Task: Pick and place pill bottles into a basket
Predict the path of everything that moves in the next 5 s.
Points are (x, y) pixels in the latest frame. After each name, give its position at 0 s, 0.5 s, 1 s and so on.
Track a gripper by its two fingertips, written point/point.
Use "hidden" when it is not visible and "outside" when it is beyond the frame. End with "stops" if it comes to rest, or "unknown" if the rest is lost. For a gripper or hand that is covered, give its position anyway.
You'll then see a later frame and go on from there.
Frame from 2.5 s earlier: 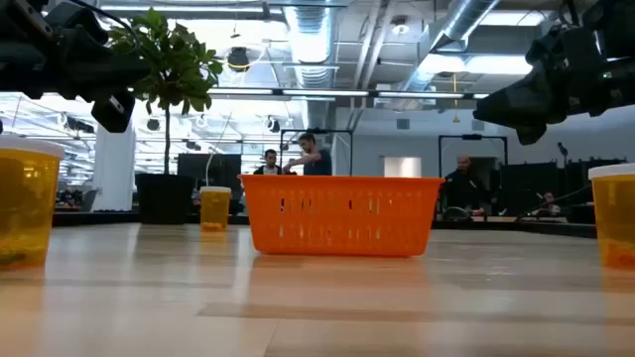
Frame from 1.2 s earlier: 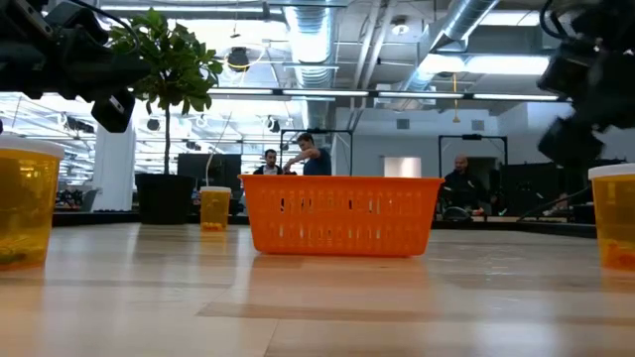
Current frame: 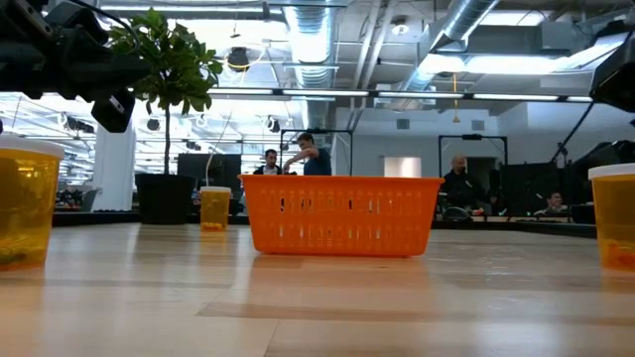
amber pill bottle with white cap: (625, 216) (623, 216) (612, 216) (608, 208) (578, 208) (581, 208) (600, 208) (600, 208) (600, 208) (600, 208) (575, 195)
robot's right gripper: outside/(614, 214) outside/(603, 251) (624, 240)/(561, 257) (610, 241)/(569, 252) (544, 212)/(508, 229) (541, 208)/(507, 226) (562, 222)/(529, 236) (559, 222)/(527, 235) (559, 222)/(527, 236) (559, 222)/(527, 236) (524, 206)/(495, 220)

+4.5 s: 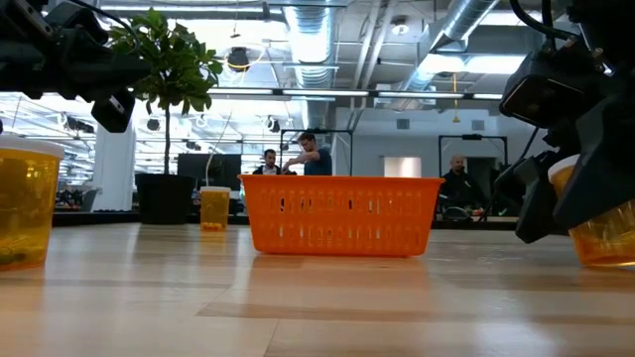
amber pill bottle with white cap: (600, 208) (575, 195) (534, 156) (466, 127) (421, 126) (396, 144) (396, 201) (381, 208) stops
robot's right gripper: (559, 222)/(527, 236) (524, 206)/(495, 220) (490, 172)/(465, 185) (425, 120)/(411, 135) (346, 103)/(339, 117) (323, 125)/(317, 140) (330, 169)/(326, 176) (314, 140)/(312, 146) (316, 92)/(315, 114) (366, 97)/(365, 117) (429, 143)/(426, 157)

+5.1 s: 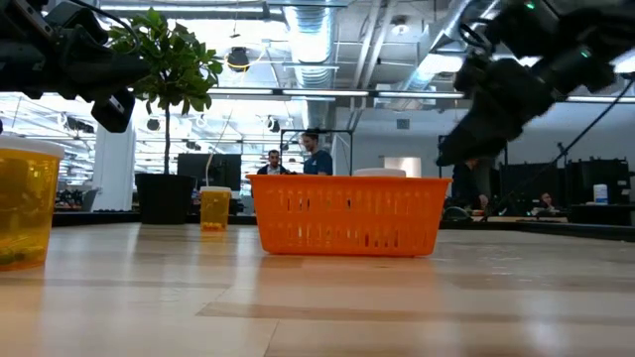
robot's right gripper: (439, 150)/(436, 163) (450, 174)/(445, 185) (436, 190)/(432, 200) (418, 197)/(413, 207) (383, 200)/(379, 210) (352, 190)/(351, 199) (331, 189)/(330, 197) (328, 192)/(326, 201) (329, 195)/(326, 202) (327, 195)/(325, 201) (305, 169)/(303, 176)

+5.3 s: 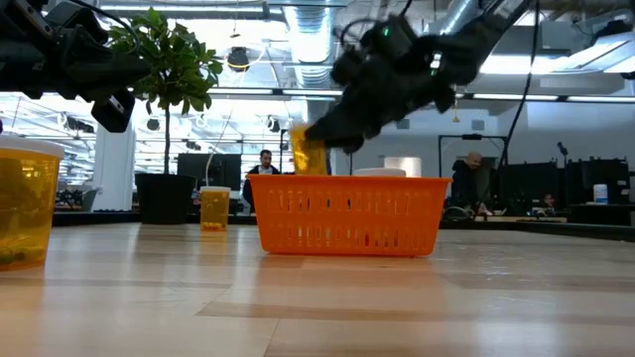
amber pill bottle with white cap: (309, 151) (324, 113) (339, 75) (339, 80) (348, 98) (332, 126) (324, 156) (319, 171) (318, 174) (319, 190) (322, 208)
robot's right gripper: (306, 137)/(303, 145) (326, 78)/(322, 91) (338, 56)/(331, 74) (339, 57)/(332, 78) (348, 74)/(341, 93) (333, 106)/(325, 123) (326, 136)/(319, 150) (319, 153)/(313, 166) (316, 155)/(311, 169) (317, 153)/(310, 169) (311, 143)/(304, 160)

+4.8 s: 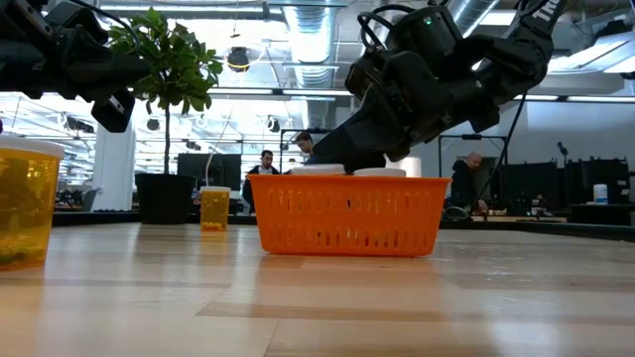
robot's right gripper: (317, 153)/(310, 169) (288, 107)/(281, 128) (270, 30)/(257, 64) outside/(299, 8) outside outside outside outside outside/(537, 3) (572, 11)/(539, 49) (582, 107)/(553, 133)

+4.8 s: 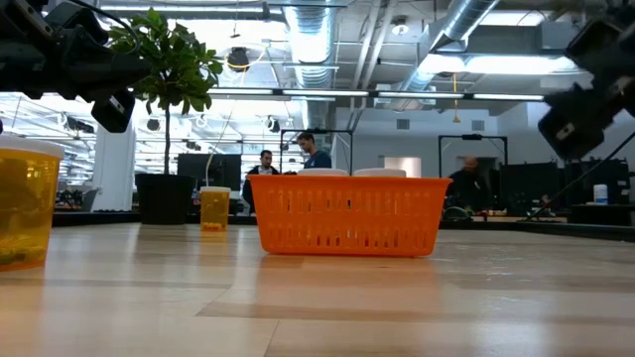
robot's left gripper: (148, 68)/(148, 68) (148, 68)/(148, 68) (148, 68)/(148, 68) (148, 68)/(148, 68) (148, 68)/(148, 68) (151, 66)/(151, 66) (154, 69)/(154, 69) (153, 66)/(153, 66) (162, 45)/(158, 34) (162, 32)/(163, 23) (182, 70)/(184, 63)
robot's right gripper: (575, 68)/(545, 98) (588, 118)/(557, 141) (598, 163)/(565, 178) (599, 169)/(566, 184) stops

